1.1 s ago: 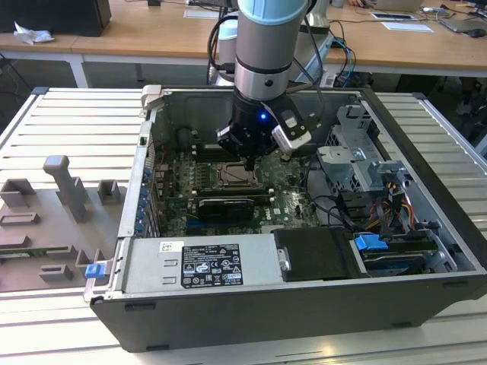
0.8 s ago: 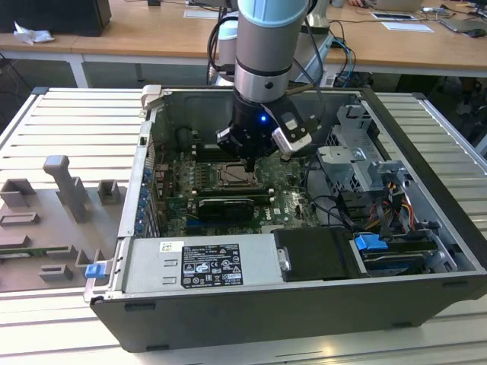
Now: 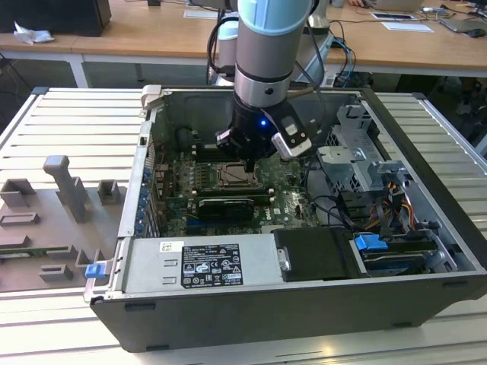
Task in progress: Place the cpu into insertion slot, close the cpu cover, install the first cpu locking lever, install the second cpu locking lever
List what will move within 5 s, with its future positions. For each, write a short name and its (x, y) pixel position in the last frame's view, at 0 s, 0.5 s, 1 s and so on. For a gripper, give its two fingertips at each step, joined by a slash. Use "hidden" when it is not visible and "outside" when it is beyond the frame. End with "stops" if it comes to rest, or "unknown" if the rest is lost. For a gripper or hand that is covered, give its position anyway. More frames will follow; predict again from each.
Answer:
gripper: (250, 171)/(249, 171) (250, 174)/(250, 174) (248, 181)/(248, 181) (245, 180)/(245, 180) (239, 181)/(239, 181) (231, 181)/(231, 182) (227, 185)/(227, 186) (227, 185)/(227, 185) (224, 186)/(224, 186) (221, 187)/(220, 187) (220, 187)/(220, 187)

